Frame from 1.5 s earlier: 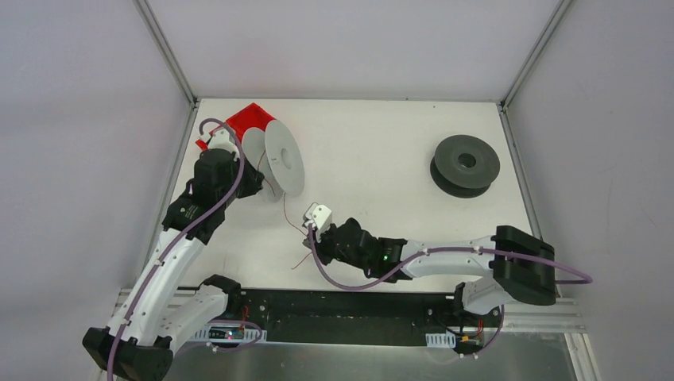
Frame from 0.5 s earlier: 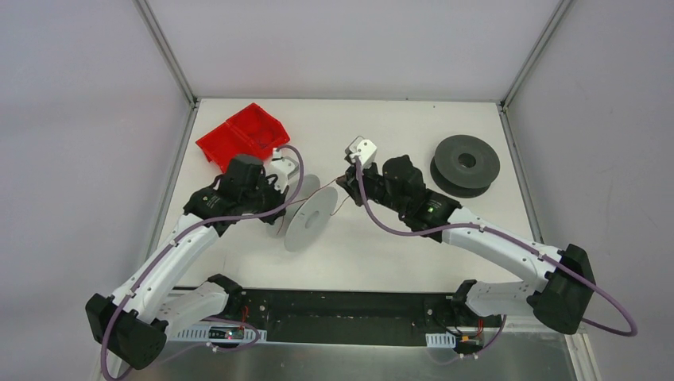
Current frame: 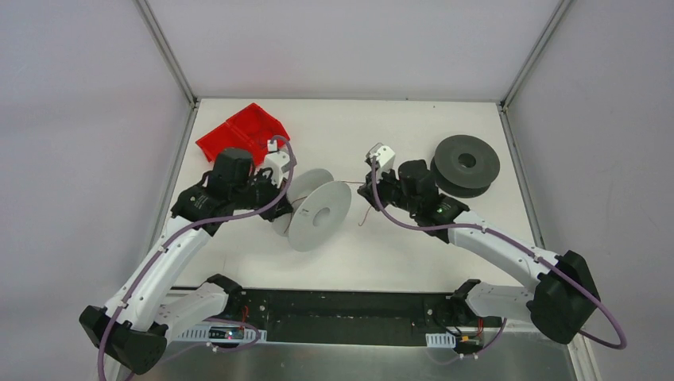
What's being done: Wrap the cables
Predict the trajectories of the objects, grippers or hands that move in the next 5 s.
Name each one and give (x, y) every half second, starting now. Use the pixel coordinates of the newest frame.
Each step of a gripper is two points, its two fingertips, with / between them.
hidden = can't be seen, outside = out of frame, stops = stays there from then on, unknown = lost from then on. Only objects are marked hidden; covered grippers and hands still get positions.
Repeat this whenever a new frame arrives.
white spool: (313, 209) (318, 196) (323, 182) (324, 179) (322, 180) (318, 170) (312, 148) (307, 141) (308, 145) (315, 186) (314, 222)
thin red cable: (337, 187) (349, 175) (360, 163) (367, 159) (368, 162) (365, 164) (357, 164) hidden hidden hidden (302, 205)
robot's left gripper: (292, 207)/(293, 207) (297, 182)/(298, 182) (305, 178)/(305, 178) (303, 182)/(303, 182) (300, 184)/(300, 185) (294, 175)/(295, 175) (294, 158)/(295, 158) (288, 154)/(289, 154) (292, 160)/(292, 160) (305, 199)/(306, 199) (296, 218)/(297, 219)
robot's right gripper: (358, 189)/(358, 189) (355, 196)/(356, 196) (362, 193)/(362, 193) (369, 189)/(369, 189) (375, 191)/(375, 191) (362, 207)/(362, 207) (337, 221)/(337, 221) (302, 216)/(302, 216) (350, 203)/(353, 203) (381, 189)/(389, 186) (375, 194)/(384, 188)

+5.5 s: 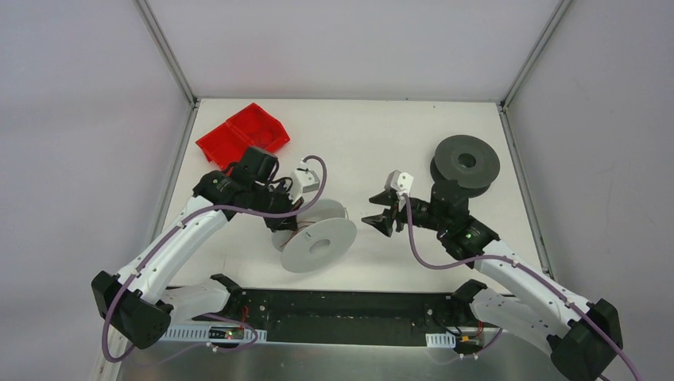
white spool: (315, 236) (316, 243) (316, 246) (316, 247) (316, 248) (315, 249) (315, 249) (316, 246) (320, 240) (330, 229) (337, 207)
thin red cable: (309, 222) (312, 232) (313, 235) (314, 237) (313, 237) (313, 238) (312, 237) (312, 233) (312, 226) hidden hidden
robot's left gripper: (298, 226)/(298, 227) (300, 230)/(300, 231) (301, 232)/(301, 233) (301, 233)/(301, 233) (300, 235)/(300, 235) (300, 235)/(300, 236) (300, 234)/(300, 235) (301, 232)/(301, 233) (305, 221)/(305, 222) (314, 217)/(314, 217) (317, 195)/(317, 196)
robot's right gripper: (362, 217)/(368, 200) (367, 231)/(370, 213) (365, 233)/(366, 215) (356, 242)/(354, 225) (353, 242)/(351, 226) (355, 240)/(354, 221) (353, 244)/(351, 228) (351, 244)/(350, 232) (355, 247)/(354, 241) (350, 235)/(350, 233) (348, 226)/(349, 224)

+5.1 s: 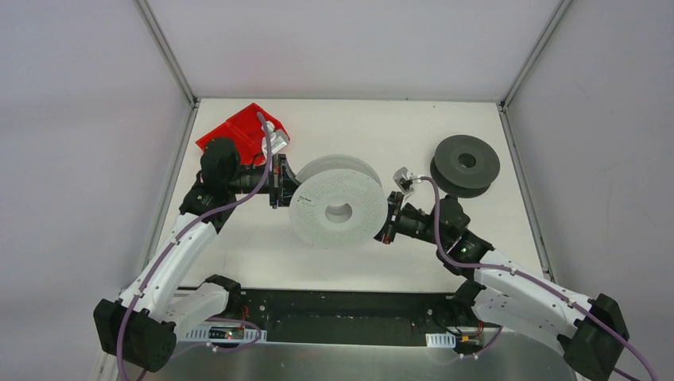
white spool: (338, 201) (336, 180) (333, 158) (332, 143) (334, 138) (332, 135) (334, 137) (334, 137) (334, 137) (334, 137) (337, 144)
robot's left gripper: (318, 192)/(318, 193) (320, 177)/(320, 177) (314, 160)/(315, 160) (313, 157)/(313, 157) (318, 154)/(318, 154) (316, 152)/(316, 152) (317, 153)/(317, 153) (317, 154)/(317, 153) (317, 154)/(317, 153) (317, 153)/(317, 153) (319, 160)/(319, 160)
robot's right gripper: (350, 223)/(350, 222) (353, 207)/(353, 207) (351, 182)/(351, 182) (349, 162)/(349, 162) (346, 154)/(346, 154) (343, 155)/(343, 155) (347, 156)/(347, 156) (351, 157)/(351, 158) (354, 158)/(354, 160) (364, 164)/(365, 166) (392, 172)/(393, 175)

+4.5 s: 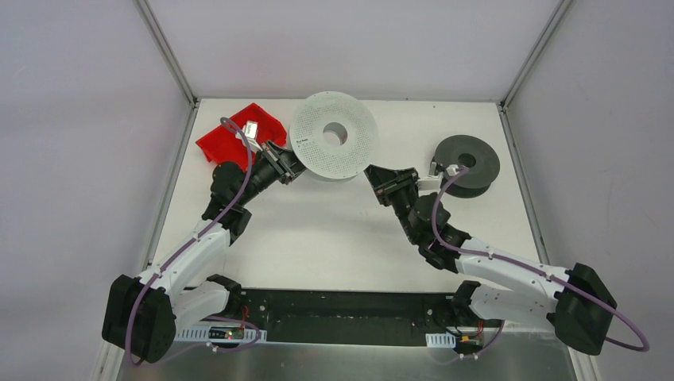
white spool: (334, 137) (338, 144) (343, 149) (348, 137) (349, 134) (343, 138) stops
robot's left gripper: (317, 154)/(317, 153) (319, 160)/(320, 159) (328, 159)/(329, 158) (334, 143)/(334, 143) (336, 141)/(337, 139) (327, 150)/(329, 147) (321, 156)/(325, 151) (315, 158)/(319, 154) (301, 163)/(307, 158) (251, 124)/(259, 121) (258, 136)/(265, 134)
robot's right gripper: (365, 164)/(366, 166) (393, 173)/(394, 175) (401, 183)/(412, 190) (395, 189)/(417, 196) (391, 191)/(415, 197) (391, 189)/(416, 195) (392, 188)/(415, 195) (393, 191)/(416, 200) (402, 190)/(423, 203) (394, 196)/(415, 207) (391, 197)/(414, 207)

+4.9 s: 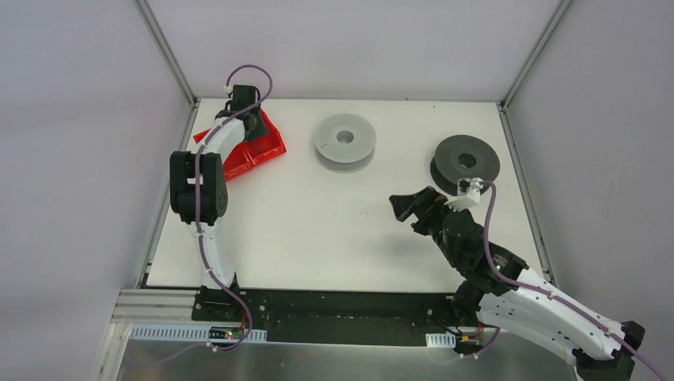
thin black cable: (259, 140) (259, 140) (259, 140) (259, 140) (258, 141) (257, 142) (257, 135) (268, 117) (291, 139) (306, 199) (311, 218)
robot's left gripper: (255, 136)/(261, 134) (261, 137)/(268, 135) (261, 137)/(263, 136) (249, 133)/(253, 132) (247, 139)/(252, 137) (248, 146)/(252, 144) (249, 117)/(250, 117) (258, 75)/(259, 75) (270, 68)/(270, 68) (294, 140)/(294, 140) (291, 179)/(292, 179)
robot's right gripper: (392, 197)/(414, 207) (389, 198)/(413, 207) (387, 197)/(411, 206) (386, 197)/(411, 205) (390, 195)/(413, 204) (390, 195)/(414, 204) (393, 194)/(416, 202) (402, 193)/(428, 201) (405, 184)/(435, 191) (415, 170)/(448, 178) (443, 157)/(472, 167)

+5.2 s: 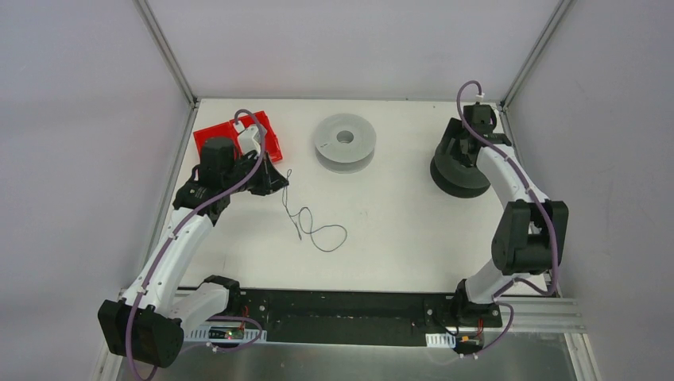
black spool: (464, 165) (461, 168) (449, 175) (430, 185) (411, 195) (393, 197) (375, 199) (357, 202) (357, 203) (357, 201) (356, 195)
thin black cable: (310, 221) (309, 221) (308, 221) (308, 220) (307, 220) (307, 220) (307, 220) (307, 220) (307, 220) (307, 219) (297, 212)
robot's left gripper: (288, 180)/(288, 180) (285, 180)/(285, 180) (281, 179)/(282, 179) (280, 179)/(281, 179) (279, 179)/(279, 179) (279, 179)/(279, 179) (278, 179)/(279, 179) (278, 179)/(278, 179) (278, 179)/(278, 179) (276, 178)/(277, 178) (269, 164)/(270, 165)
robot's right gripper: (446, 152)/(474, 162) (440, 157)/(465, 164) (416, 173)/(434, 181) (372, 193)/(390, 195) (373, 209)/(392, 196) (389, 201)/(396, 194) (393, 181)/(393, 181) (371, 183)/(371, 183) (370, 187)/(372, 187) (366, 181)/(373, 181) (339, 191)/(353, 182)

